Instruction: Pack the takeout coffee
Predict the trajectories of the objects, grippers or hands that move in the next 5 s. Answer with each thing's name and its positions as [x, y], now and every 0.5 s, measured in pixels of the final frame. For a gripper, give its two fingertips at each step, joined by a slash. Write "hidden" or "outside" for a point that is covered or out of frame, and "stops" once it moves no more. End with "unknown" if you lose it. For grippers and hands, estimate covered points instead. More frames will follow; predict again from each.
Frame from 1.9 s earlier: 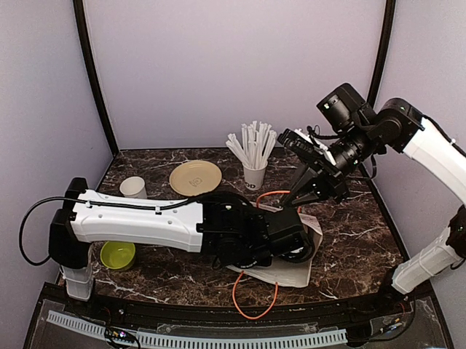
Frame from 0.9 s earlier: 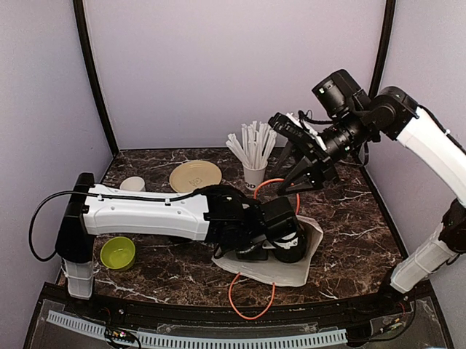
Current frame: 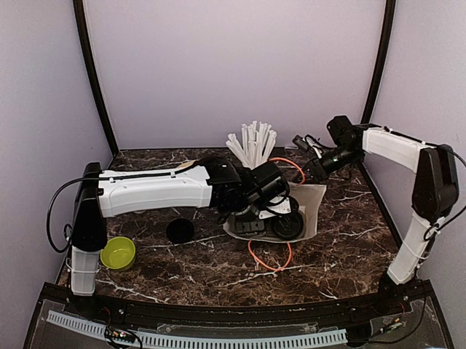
white paper bag with orange handles: [275, 213] [270, 210] [258, 216] [256, 230] [269, 234] [272, 234] [270, 235] [265, 235] [267, 220] [262, 223] [272, 221]
coffee cup with black lid: [288, 222] [285, 221] [270, 231] [264, 251] [274, 252] [277, 252] [275, 254] [270, 258] hidden hidden hidden
coffee cup with black lid: hidden hidden hidden hidden hidden hidden hidden [256, 234] [273, 218] [262, 224] [266, 222]
robot's left gripper: [253, 204]/[256, 228] [253, 200]/[257, 223] [247, 205]/[252, 227] [246, 222]/[250, 245] [252, 224]/[256, 246] [254, 224]/[258, 246] [255, 214]/[261, 247] [256, 190]/[264, 226] [262, 161]/[273, 196] [258, 164]/[271, 191] [253, 171]/[267, 193]
robot's right gripper: [295, 182]/[298, 179] [279, 209]/[283, 207] [271, 227]/[273, 225] [275, 247]/[276, 245] [308, 205]/[312, 201] [315, 192]/[319, 187] [318, 181]/[322, 176] [318, 181]/[322, 175] [321, 154]/[324, 146] [322, 168]/[318, 157] [294, 167]/[291, 156]

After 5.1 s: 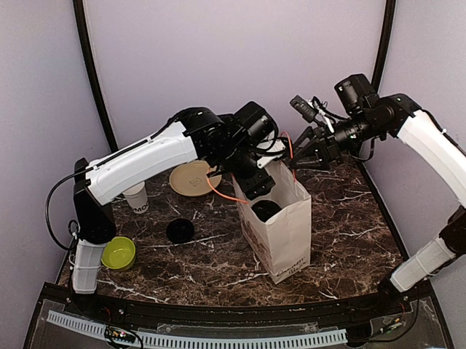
white paper bag with orange handles: [274, 221] [276, 213] [282, 198] [284, 203] [286, 200] [288, 196] [288, 188] [289, 192] stops
coffee cup with black lid: [267, 222] [267, 216] [268, 206] [267, 208] [269, 206] [271, 204] hidden hidden hidden hidden hidden
robot's left gripper: [253, 170]/[267, 192] [249, 171]/[263, 193] [234, 133]/[253, 160] [201, 103]/[229, 126] [181, 88]/[213, 106] [183, 94]/[215, 114] [188, 105]/[217, 119] [211, 133]/[226, 136] [217, 144]/[226, 144] [226, 142]/[233, 141] [231, 136]/[233, 135]
robot's right gripper: [290, 165]/[288, 156] [286, 151]/[286, 151] [295, 141]/[295, 140] [291, 196]/[290, 194] [296, 220]/[296, 219] [299, 171]/[299, 171] [302, 152]/[304, 145] [326, 135]/[332, 125] [338, 149]/[347, 144] [337, 148]/[345, 143] [335, 150]/[343, 146]

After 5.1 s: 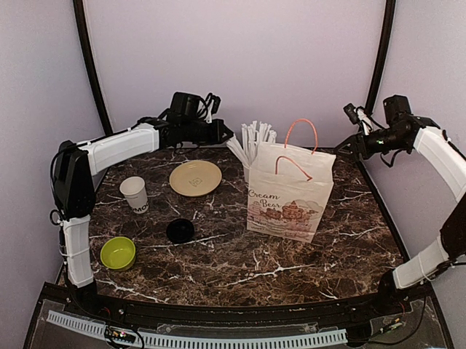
white wrapped straw: [245, 159] [245, 159] [245, 160] [246, 160] [246, 160] [246, 159] [246, 159] [247, 160] [248, 159] [252, 156] [235, 108]
white wrapped straw: [244, 163] [244, 163] [244, 163] [244, 163] [244, 163] [244, 163] [245, 163] [246, 163] [247, 163] [253, 164] [253, 164]
robot's left gripper: [231, 136]/[232, 135] [226, 143]/[232, 142] [230, 138]/[236, 137] [227, 142]/[236, 140] [229, 142]/[236, 141] [229, 146]/[238, 144] [232, 151]/[237, 150] [235, 147]/[241, 146] [238, 145]/[242, 144] [239, 134]/[240, 134] [220, 94]/[221, 94]

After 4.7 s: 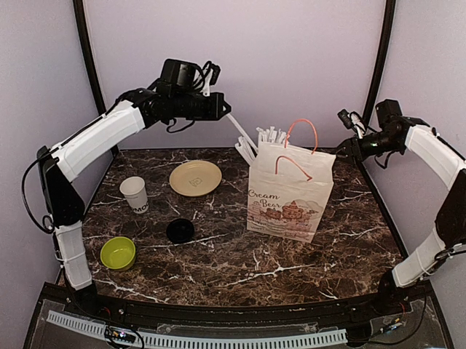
white wrapped straw: [249, 140] [222, 78] [267, 136] hidden hidden hidden hidden hidden hidden hidden hidden
white wrapped straw: [253, 164] [253, 164] [253, 164] [253, 164] [253, 164] [253, 164] [253, 164] [253, 164] [253, 164] [247, 150] [227, 103]
robot's left gripper: [229, 110]/[230, 110] [202, 58]/[203, 58] [250, 109]/[250, 109] [275, 144]/[289, 148] [206, 109]/[219, 107] [224, 149]/[235, 146] [231, 145]/[238, 142] [233, 148]/[238, 145] [235, 147]/[237, 146] [228, 133]/[229, 133] [203, 85]/[203, 85]

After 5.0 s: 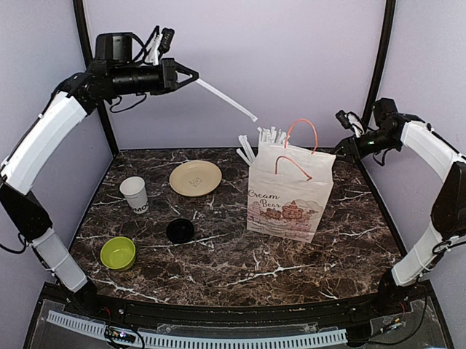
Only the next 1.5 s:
white wrapped straw: [226, 99] [246, 113] [288, 163] hidden
robot's left gripper: [198, 77]/[198, 77] [216, 92]/[216, 92] [264, 142]/[267, 141] [238, 122]/[254, 122]
robot's right gripper: [330, 156]/[339, 152] [333, 152]/[341, 148] [335, 150]/[344, 145] [344, 143]/[358, 137]

